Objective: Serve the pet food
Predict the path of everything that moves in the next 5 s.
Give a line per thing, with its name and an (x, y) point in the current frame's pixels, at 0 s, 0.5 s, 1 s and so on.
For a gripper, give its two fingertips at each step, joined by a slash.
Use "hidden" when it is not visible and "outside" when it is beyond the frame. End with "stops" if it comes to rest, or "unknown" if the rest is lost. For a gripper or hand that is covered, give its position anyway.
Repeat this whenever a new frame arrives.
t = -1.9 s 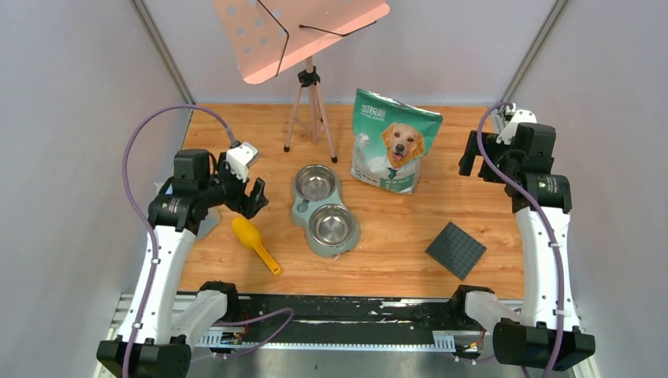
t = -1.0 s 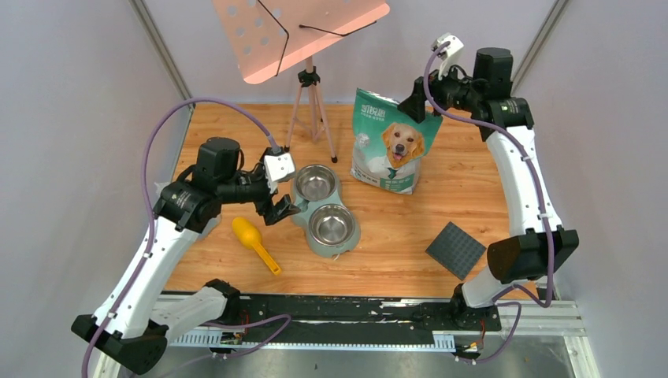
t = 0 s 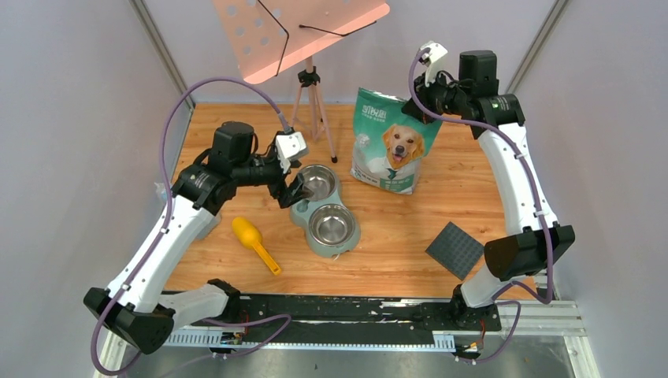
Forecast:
green dog food bag: (392, 142) (392, 151) (388, 160) (396, 154) (395, 155) (395, 157) (402, 169) (406, 171) stops
robot's left gripper: (303, 168)/(314, 193) (328, 158)/(339, 181) (337, 151)/(349, 172) (349, 127)/(364, 142) (350, 148)/(364, 159) (359, 171)/(370, 181) (372, 176)/(382, 186) (356, 156)/(369, 172) (356, 123)/(370, 139) (360, 120)/(373, 136) (364, 121)/(377, 137)
robot's right gripper: (404, 109)/(405, 108) (408, 117)/(408, 117) (383, 123)/(394, 123) (390, 93)/(399, 90) (391, 122)/(410, 115) (404, 147)/(405, 147) (396, 161)/(399, 160) (396, 138)/(406, 139) (403, 121)/(409, 122) (413, 122)/(419, 124) (413, 130)/(418, 131)

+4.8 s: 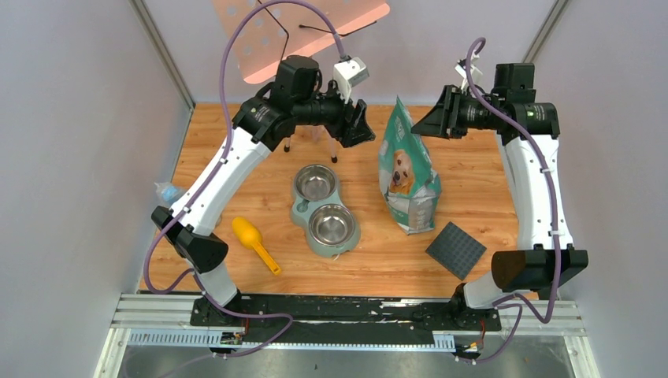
robot's left gripper: (363, 120)/(376, 137) (365, 121)/(377, 137) (364, 121)/(379, 134) (367, 129)/(382, 136) (371, 140)/(381, 142) (381, 141)/(386, 142) (392, 139)/(392, 139) (376, 142)/(376, 142) (379, 126)/(379, 126) (388, 108)/(403, 113) (393, 121)/(406, 124)
robot's right gripper: (413, 129)/(419, 131) (414, 130)/(417, 131) (409, 135)/(409, 135) (388, 146)/(389, 146) (388, 143)/(389, 143) (390, 143)/(390, 143) (394, 142)/(395, 142) (430, 113)/(431, 113) (413, 110)/(436, 105) (409, 123)/(427, 119) (414, 134)/(422, 132)

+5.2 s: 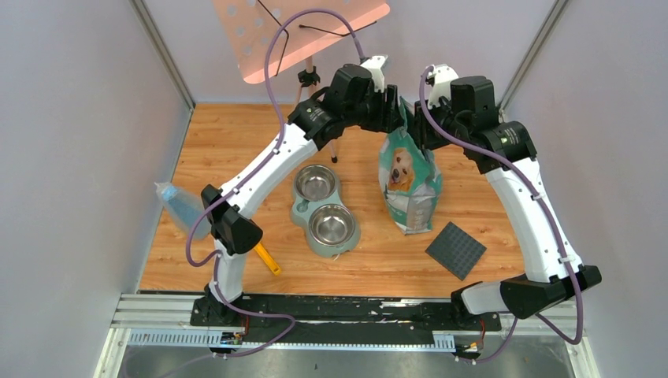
robot's left gripper: (389, 120)/(405, 122) (388, 109)/(403, 112) (392, 118)/(405, 121) (391, 124)/(391, 124) (385, 121)/(385, 121) (389, 105)/(405, 114) (392, 117)/(386, 152) (405, 150)/(395, 173) (394, 162)/(394, 162) (391, 146)/(386, 169) (290, 214)/(290, 244)
robot's right gripper: (410, 135)/(417, 133) (405, 136)/(411, 135) (402, 136)/(408, 134) (417, 126)/(418, 126) (438, 108)/(439, 108) (419, 121)/(420, 120) (410, 124)/(411, 123) (404, 128)/(405, 127) (410, 124)/(411, 124) stops

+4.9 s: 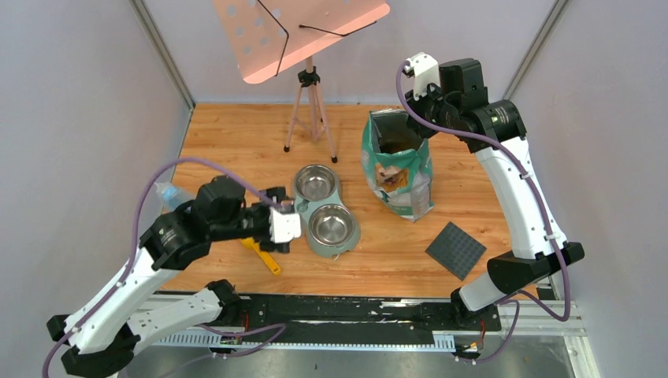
yellow plastic scoop: (254, 242) hidden hidden (254, 242) (254, 242) (255, 239) (256, 235) (258, 229) (267, 217) (290, 209) (313, 209)
robot's left gripper: (297, 202)/(299, 233) (269, 242)/(264, 268) (267, 243)/(261, 270) (227, 191)/(250, 203) (236, 222)/(258, 219) (246, 244)/(266, 237) (247, 250)/(271, 243) (258, 233)/(259, 233) (263, 222)/(266, 222) (284, 206)/(286, 207) (311, 217)/(311, 220)
robot's right gripper: (408, 124)/(409, 124) (424, 117)/(425, 117) (418, 106)/(433, 98) (414, 98)/(446, 80) (417, 98)/(449, 78) (411, 100)/(442, 80) (407, 100)/(438, 80) (398, 96)/(427, 76) (396, 101)/(424, 82) (398, 114)/(424, 89) (357, 186)/(357, 151)

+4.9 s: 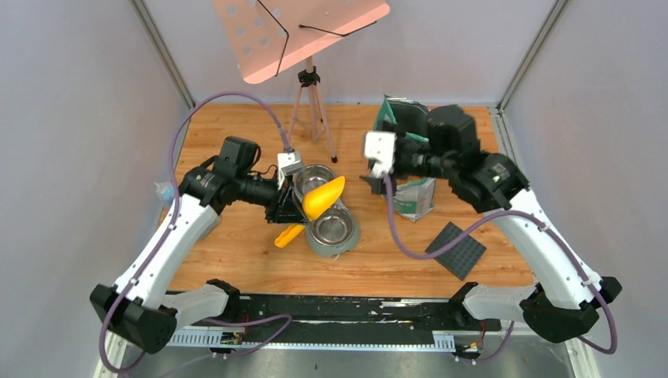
yellow plastic scoop: (313, 209) (316, 214) (315, 218) (317, 198) (334, 144) (336, 127) (333, 125) (330, 132) stops
robot's left gripper: (308, 218)/(309, 220) (312, 225)/(312, 226) (314, 227)/(314, 228) (306, 208)/(307, 225) (282, 115)/(299, 137) (302, 106)/(306, 107) (305, 114)/(305, 114) (307, 124)/(307, 125) (305, 124)/(307, 125) (307, 127)/(309, 128) (309, 123)/(310, 122)
robot's right gripper: (361, 174)/(365, 138) (348, 193)/(343, 166) (335, 199)/(331, 188) (337, 192)/(337, 191) (363, 140)/(364, 138) (361, 129)/(362, 128) (359, 129)/(360, 128) (345, 140)/(350, 134) (338, 139)/(339, 138) stops

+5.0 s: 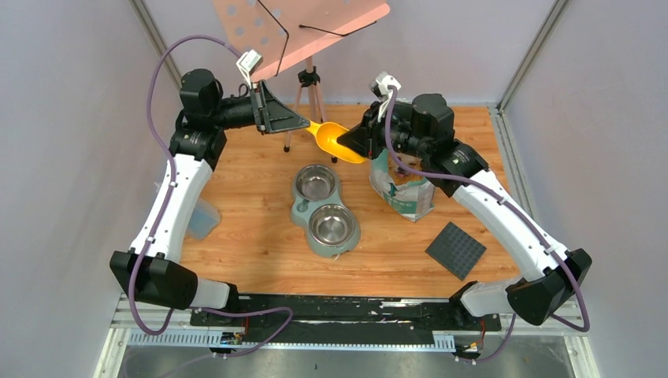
green dog food bag: (406, 159) (406, 159) (406, 159) (406, 159) (399, 162) (393, 170) (389, 175) (384, 175) (377, 172) (371, 172) (357, 180)
yellow plastic scoop: (328, 137) (326, 143) (323, 170) (320, 184) (317, 188) (327, 154) (333, 137) (339, 140) (348, 145) hidden hidden
robot's left gripper: (309, 123)/(310, 122) (310, 129)/(310, 129) (309, 156)/(310, 159) (310, 173)/(312, 177) (309, 182)/(309, 189) (317, 152)/(319, 159) (318, 125)/(321, 131) (326, 133)/(329, 138) (340, 134)/(345, 138) (343, 153)/(348, 156) (330, 167)/(335, 170)
robot's right gripper: (338, 139)/(339, 138) (339, 153)/(346, 145) (406, 95)/(428, 84) (415, 125)/(433, 117) (404, 131)/(404, 130) (391, 140)/(392, 139) (371, 160)/(371, 159) (372, 148)/(372, 147) (364, 135)/(365, 134) (355, 160)/(356, 159) (340, 167)/(340, 167)

